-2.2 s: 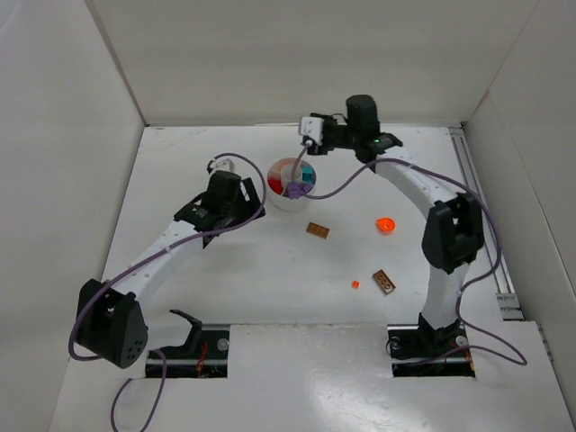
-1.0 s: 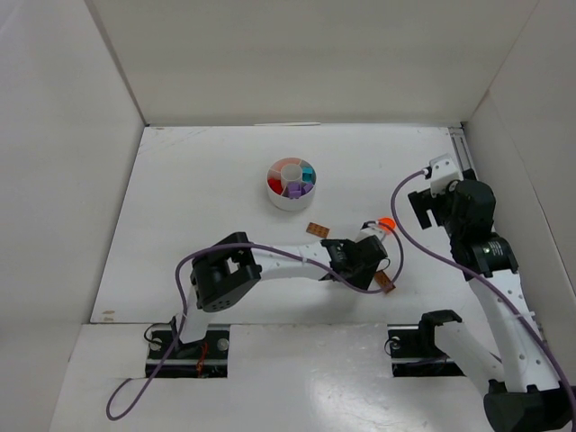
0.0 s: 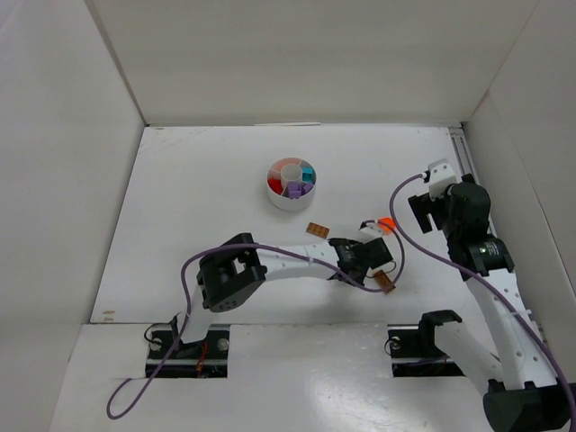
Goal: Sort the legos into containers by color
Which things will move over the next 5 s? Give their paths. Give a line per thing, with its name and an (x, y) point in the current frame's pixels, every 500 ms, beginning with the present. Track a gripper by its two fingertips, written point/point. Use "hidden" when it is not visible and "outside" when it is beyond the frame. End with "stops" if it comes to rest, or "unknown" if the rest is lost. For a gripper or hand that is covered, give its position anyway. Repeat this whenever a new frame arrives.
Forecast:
round orange lego: (385, 225) (385, 225) (385, 225) (385, 225) (385, 225) (385, 225) (385, 225) (385, 225) (387, 210) (308, 134) hidden
robot's left gripper: (350, 275)/(354, 277) (303, 174)/(307, 174) (280, 153)/(283, 153) (279, 160)/(285, 160) (261, 156)/(286, 154) (223, 178)/(255, 169) (230, 202)/(260, 192) (232, 203)/(262, 193) (229, 208)/(259, 196) (222, 220)/(250, 206) (220, 221)/(247, 207)
robot's right gripper: (428, 209)/(463, 196) (427, 212)/(461, 199) (426, 215)/(458, 201) (424, 220)/(454, 204) (418, 216)/(447, 200) (394, 211)/(407, 207) (387, 218)/(397, 215) (386, 221)/(389, 220) (390, 203)/(390, 203) (313, 124)/(313, 124) (281, 138)/(281, 138)

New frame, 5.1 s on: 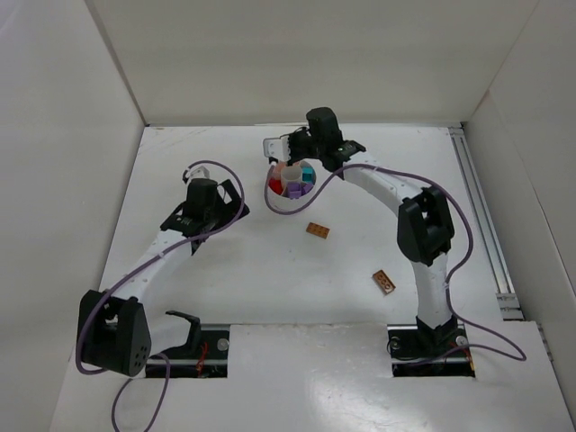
brown lego plate: (318, 230) (318, 230) (318, 230) (318, 230) (318, 230) hidden hidden hidden hidden (337, 237) hidden
robot's left gripper: (221, 222)/(247, 208) (223, 221)/(249, 207) (223, 221)/(250, 207) (250, 229)/(280, 224) (302, 245)/(333, 250) (300, 235)/(330, 239) (309, 230)/(331, 233) (310, 233)/(329, 236) (323, 224)/(342, 237) (324, 223)/(341, 240) (327, 224)/(342, 243)
robot's right gripper: (280, 141)/(280, 141) (282, 156)/(282, 156) (282, 164)/(279, 157) (330, 132)/(344, 97) (382, 171)/(412, 143) (392, 172)/(423, 145) (393, 173)/(424, 146) (395, 178)/(426, 153) (381, 199)/(403, 175) (358, 212)/(364, 196) (350, 212)/(356, 197)

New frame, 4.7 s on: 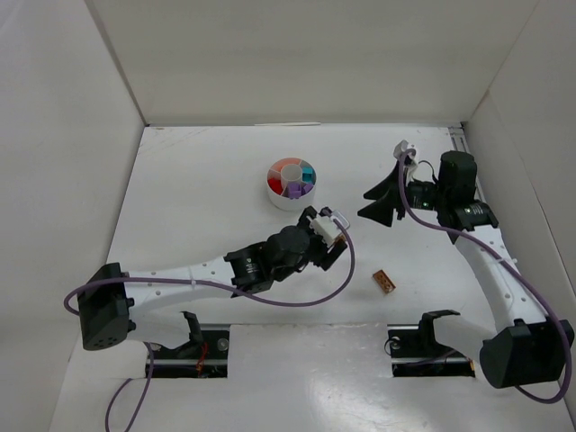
brown lego plate: (337, 237) hidden hidden hidden hidden (340, 193) (316, 158) (284, 160) (281, 151) (282, 159) hidden
robot's left gripper: (326, 224)/(342, 242) (328, 225)/(343, 244) (328, 225)/(343, 244) (328, 223)/(342, 243) (326, 215)/(347, 241) (294, 197)/(327, 216) (234, 191)/(263, 185) (229, 197)/(258, 190) (225, 197)/(255, 190) stops
robot's right gripper: (358, 211)/(363, 195) (341, 215)/(346, 201) (332, 227)/(337, 214) (328, 229)/(330, 223) (328, 225)/(329, 222) (341, 194)/(342, 191) (315, 157)/(316, 153) (283, 164)/(283, 161) (280, 154)/(281, 151) (281, 162)/(282, 158) (283, 171)/(284, 160)

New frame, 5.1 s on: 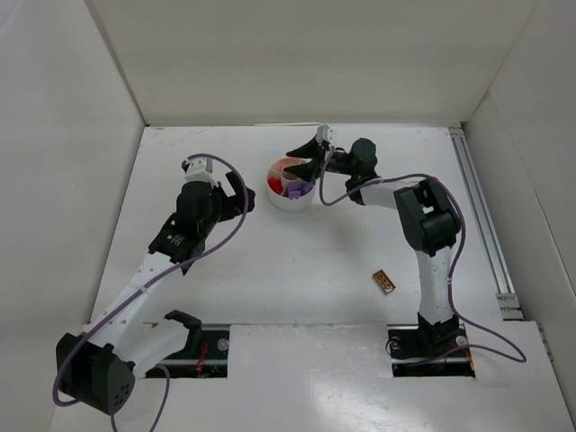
brown lego plate: (384, 282) (384, 282) (384, 282) (384, 282) hidden (313, 150) (297, 152) (286, 154) (287, 154) (288, 167) (291, 176)
robot's left gripper: (223, 199)/(252, 192) (224, 211)/(251, 201) (237, 218)/(263, 210) (238, 218)/(264, 211) (238, 219)/(264, 212) (236, 218)/(262, 210) (234, 220)/(260, 211) (235, 219)/(261, 209) (234, 218)/(261, 208) (234, 217)/(260, 207) (228, 215)/(255, 204)
robot's right gripper: (284, 168)/(286, 155) (334, 179)/(353, 152) (382, 265)/(405, 250) (376, 282)/(393, 269) (376, 279)/(383, 273) (330, 186)/(337, 177) (287, 155)/(291, 145) (279, 158)/(282, 148) (283, 159)/(286, 150) (282, 166)/(287, 151) (292, 159)/(303, 132)

